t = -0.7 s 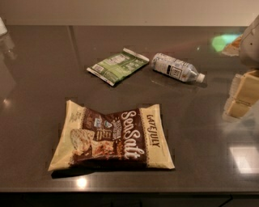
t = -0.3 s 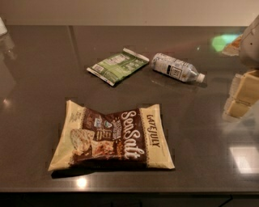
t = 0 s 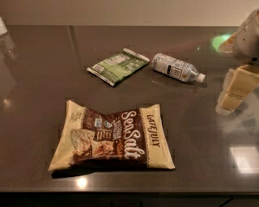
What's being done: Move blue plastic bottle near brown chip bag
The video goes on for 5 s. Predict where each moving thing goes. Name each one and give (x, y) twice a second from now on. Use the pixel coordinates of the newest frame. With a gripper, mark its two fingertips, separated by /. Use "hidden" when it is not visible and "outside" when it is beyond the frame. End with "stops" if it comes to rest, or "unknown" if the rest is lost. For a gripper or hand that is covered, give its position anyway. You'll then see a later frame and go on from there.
clear plastic bottle with blue label: (176, 68) (176, 68) (176, 68) (176, 68) (176, 68) (176, 68) (176, 68) (176, 68) (174, 68) (172, 70) (167, 78)
robot gripper: (220, 112)/(219, 49) (208, 97)/(212, 43) (198, 86)/(206, 39) (189, 82)/(200, 42) (182, 81)/(195, 47) (178, 83)/(191, 52) (177, 83)/(189, 57) (179, 79)/(186, 64) (178, 79)/(184, 64) (175, 81)/(182, 66) (171, 91)/(178, 74)

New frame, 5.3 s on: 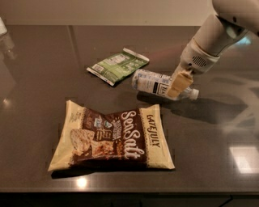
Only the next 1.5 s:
clear plastic bottle with blue label: (163, 85) (161, 94) (160, 101) (160, 102)
robot gripper: (169, 97)/(175, 81) (168, 107)/(174, 90) (167, 114)/(173, 97) (166, 115)/(172, 98)

